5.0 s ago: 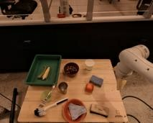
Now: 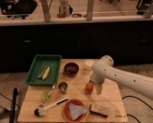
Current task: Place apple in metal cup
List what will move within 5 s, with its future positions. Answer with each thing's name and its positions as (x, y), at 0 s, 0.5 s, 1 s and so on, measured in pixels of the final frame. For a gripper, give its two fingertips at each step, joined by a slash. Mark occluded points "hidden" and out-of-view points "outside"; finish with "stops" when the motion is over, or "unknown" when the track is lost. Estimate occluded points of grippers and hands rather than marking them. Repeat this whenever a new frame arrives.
robot's right gripper: (98, 94)/(91, 79) (97, 94)/(89, 79) (97, 94)/(88, 80) (97, 94)/(88, 80) (97, 94)/(87, 80) (97, 93)/(87, 81) (97, 93)/(87, 81) (97, 93)/(87, 82) (98, 93)/(87, 82) (98, 93)/(87, 82) (94, 92)/(87, 85)

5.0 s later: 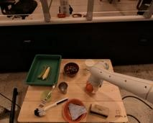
red apple: (89, 88) (87, 87) (84, 87) (82, 86) (79, 86) (77, 85) (74, 85) (72, 84) (69, 83) (68, 84) (67, 84)
robot's right gripper: (94, 92)/(87, 85) (90, 88)/(89, 87) (89, 85)/(88, 84) (85, 83)/(84, 82) (80, 82)/(79, 81) (77, 81)/(76, 80) (74, 80)/(73, 80) (71, 81)/(70, 80) (68, 82)/(67, 81) (66, 83)/(65, 82) (65, 83)/(64, 83)

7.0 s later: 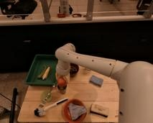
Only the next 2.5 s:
red apple: (62, 82) (60, 81) (62, 85) stops

